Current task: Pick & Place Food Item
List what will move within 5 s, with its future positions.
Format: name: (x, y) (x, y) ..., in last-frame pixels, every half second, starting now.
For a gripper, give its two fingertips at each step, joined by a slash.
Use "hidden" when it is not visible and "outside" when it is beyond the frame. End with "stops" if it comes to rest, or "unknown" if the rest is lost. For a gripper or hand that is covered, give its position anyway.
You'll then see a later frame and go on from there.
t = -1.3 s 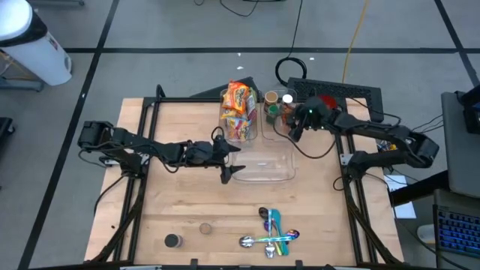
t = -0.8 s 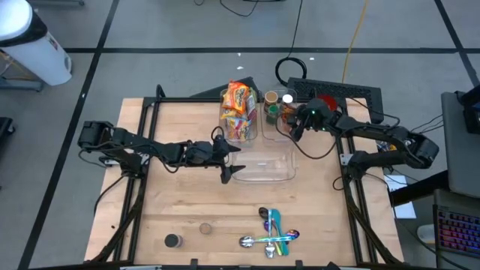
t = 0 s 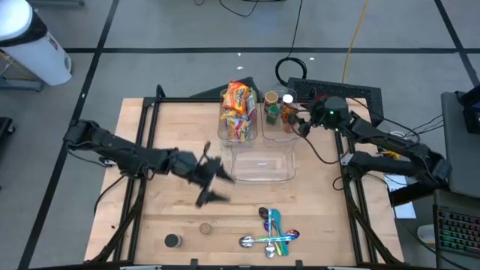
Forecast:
purple spice bottle with dark cap: (174, 241) hidden hidden hidden hidden (218, 187) (240, 173) (247, 176) (257, 168) (275, 152) (273, 151)
robot's left gripper: (237, 179)/(232, 197) (204, 205)/(207, 223) (170, 230)/(181, 244) (166, 234)/(178, 248) (172, 228)/(179, 236) (214, 177)/(220, 187) (236, 165)/(239, 176) (241, 166)/(242, 177) (245, 159)/(246, 176) (236, 148)/(240, 168) (256, 141)/(260, 158)
robot's right gripper: (292, 116)/(299, 106) (294, 115)/(302, 104) (290, 120)/(296, 108) (288, 122)/(294, 110) (288, 122)/(294, 110) (284, 148)/(283, 134) (258, 178)/(256, 163) (246, 185)/(244, 171) (250, 178)/(248, 170) (270, 162)/(270, 153) (267, 161)/(266, 152)

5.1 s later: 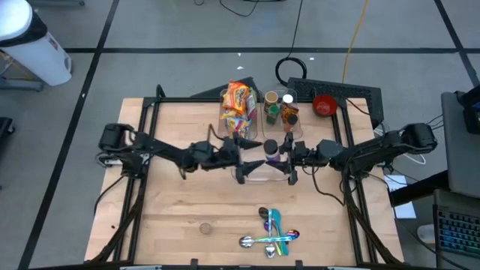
purple spice bottle with dark cap: (272, 151) (267, 153) (261, 155) (259, 160) (260, 162) (262, 161) (264, 161) (272, 147) (278, 124) (279, 117) (276, 120)
robot's left gripper: (261, 143)/(265, 160) (281, 148)/(284, 164) (280, 154)/(281, 162) (266, 157)/(267, 165) (270, 159)/(272, 167) (270, 160)/(271, 168) (269, 159)/(272, 169) (265, 152)/(268, 167) (246, 141)/(250, 154) stops
robot's right gripper: (266, 161)/(265, 152) (265, 162)/(264, 154) (265, 164)/(264, 153) (272, 167)/(273, 152) (267, 168)/(266, 151) (261, 169)/(260, 155) (263, 167)/(262, 156) (278, 148)/(279, 138) (281, 120)/(285, 111) (277, 117)/(281, 110) (274, 121)/(277, 115)

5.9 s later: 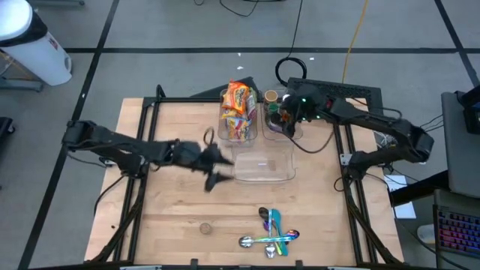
small clear jar: (205, 228) (205, 228) (208, 227) (210, 226) (211, 225) (228, 200) (243, 182) (253, 177) (254, 177) (251, 176) (244, 175)
empty clear plastic bin: (263, 163) (263, 163) (263, 163) (263, 163) (263, 163) (263, 163) (270, 164) (283, 166) stops
robot's left gripper: (235, 163)/(236, 176) (200, 210)/(202, 223) (192, 222)/(195, 236) (206, 221)/(209, 235) (216, 220)/(219, 232) (227, 212)/(227, 221) (252, 178)/(253, 187) (255, 177)/(255, 186) (253, 177)/(254, 186) (254, 173)/(256, 192) (245, 179)/(248, 194)
robot's right gripper: (274, 123)/(280, 109) (276, 133)/(280, 117) (275, 139)/(278, 123) (275, 139)/(278, 123) (275, 139)/(278, 123) (274, 143)/(276, 126) (269, 173)/(267, 155) (252, 189)/(249, 171) (250, 185)/(248, 176) (250, 181)/(250, 178) (252, 179)/(252, 176)

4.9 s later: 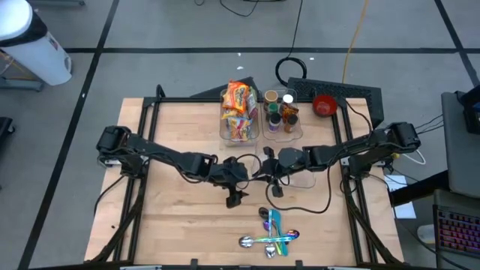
small clear jar: (245, 175) (240, 177) (239, 177) (240, 176) (241, 175) (240, 178) (243, 179) (245, 180) (245, 180) (257, 165) (280, 133)
robot's left gripper: (247, 178)/(248, 194) (237, 170)/(242, 184) (232, 178)/(238, 190) (237, 172)/(242, 183) (238, 172)/(242, 179) (237, 176)/(241, 184) (243, 177)/(246, 186) (243, 177)/(245, 187) (242, 177)/(245, 187) (239, 173)/(243, 192) (238, 169)/(244, 188)
robot's right gripper: (253, 179)/(252, 176) (254, 180)/(253, 174) (255, 181)/(254, 175) (255, 181)/(254, 175) (255, 181)/(254, 175) (252, 182)/(249, 169) (247, 188)/(243, 173) (246, 186)/(243, 174) (245, 185)/(243, 176) (256, 173)/(254, 164) (278, 126)/(280, 118)

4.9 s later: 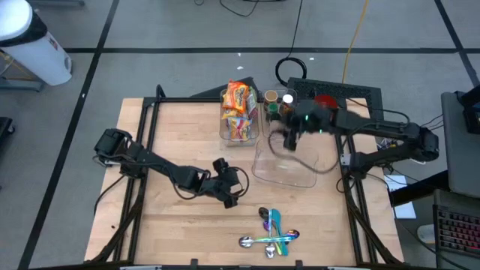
empty clear plastic bin: (285, 165) (285, 165) (285, 165) (285, 165) (285, 165) (285, 165) (285, 165) (277, 167) (265, 164) stops
robot's left gripper: (238, 170)/(244, 189) (239, 169)/(244, 187) (239, 169)/(245, 187) (239, 169)/(245, 187) (239, 169)/(245, 187) (243, 169)/(249, 188) (244, 166)/(250, 184) (244, 163)/(251, 181) (244, 163)/(251, 181) (245, 167)/(251, 185) (250, 175)/(255, 193)
robot's right gripper: (273, 131)/(275, 124) (282, 130)/(284, 123) (279, 135)/(281, 129) (278, 136)/(280, 129) (277, 136)/(281, 126) (289, 141)/(292, 131) (324, 163)/(324, 162) (308, 169)/(308, 169) (296, 155)/(296, 155) (296, 157)/(296, 157) (294, 177)/(294, 177)

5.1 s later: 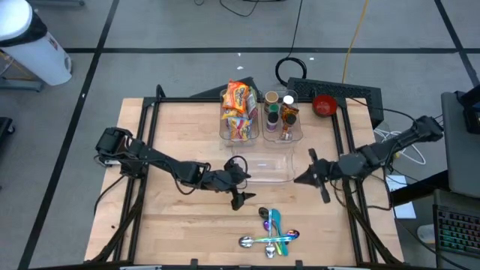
spoon with teal patterned handle: (265, 240) (265, 240) (265, 240) (265, 240) (264, 240) (263, 239) (262, 228) (265, 182) (268, 152) (269, 144) (266, 154)
robot's left gripper: (251, 176)/(256, 194) (254, 172)/(259, 190) (227, 171)/(228, 195) (215, 156)/(220, 177) stops
robot's right gripper: (294, 181)/(294, 181) (301, 204)/(301, 204) (298, 225)/(294, 219) (286, 246)/(283, 234) (286, 242)/(285, 234) (286, 238)/(285, 236) (285, 227)/(285, 225) (288, 184)/(288, 182) (289, 161)/(289, 159) (291, 152)/(291, 150) (286, 167)/(286, 166)

